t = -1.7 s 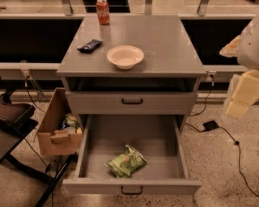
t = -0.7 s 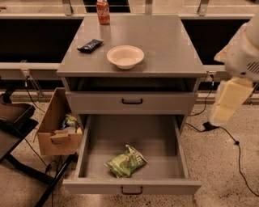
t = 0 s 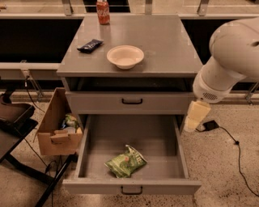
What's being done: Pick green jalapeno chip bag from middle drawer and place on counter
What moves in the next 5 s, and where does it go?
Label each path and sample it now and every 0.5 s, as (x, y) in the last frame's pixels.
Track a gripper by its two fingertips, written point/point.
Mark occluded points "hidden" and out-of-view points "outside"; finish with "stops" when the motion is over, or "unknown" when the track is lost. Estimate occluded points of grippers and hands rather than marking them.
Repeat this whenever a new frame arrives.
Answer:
robot gripper with yellow fingers: (189, 129)/(196, 85) (181, 135)/(189, 96) (172, 141)/(181, 105) (159, 147)/(168, 115) (139, 154)/(149, 126) (126, 161)/(135, 136) (118, 166)/(127, 143) (113, 169)/(123, 147) (113, 169)/(122, 149) (113, 169)/(122, 150) (114, 167)/(120, 155)

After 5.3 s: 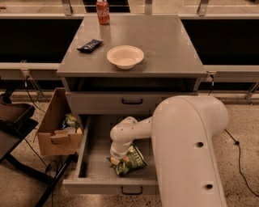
green jalapeno chip bag: (128, 160) (129, 159) (134, 159) (144, 152) (154, 145) (163, 134) (169, 116) (176, 85) (181, 63) (180, 47) (170, 29)
robot gripper with yellow fingers: (116, 164)/(119, 159) (117, 163)/(120, 158) (121, 162)/(124, 157) (132, 153)/(134, 149) (142, 145)/(145, 140) (150, 133)/(153, 129) (156, 115)/(159, 110) (161, 82)/(163, 78) (163, 60)/(166, 56) (163, 44)/(165, 40) (157, 27)/(159, 22)

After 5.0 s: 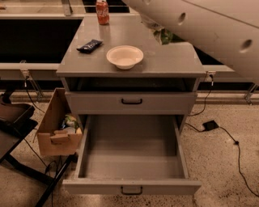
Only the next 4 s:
green jalapeno chip bag: (170, 29) (163, 8) (148, 4) (133, 19) (127, 23) (128, 29) (123, 38) stops
robot gripper with yellow fingers: (157, 27)/(159, 22) (152, 7)/(154, 6) (138, 2)/(139, 0) (124, 16)/(126, 12) (120, 20)/(122, 16) (121, 25)/(118, 13) (128, 39)/(112, 2) (144, 35)/(130, 1) (161, 31)/(148, 0)

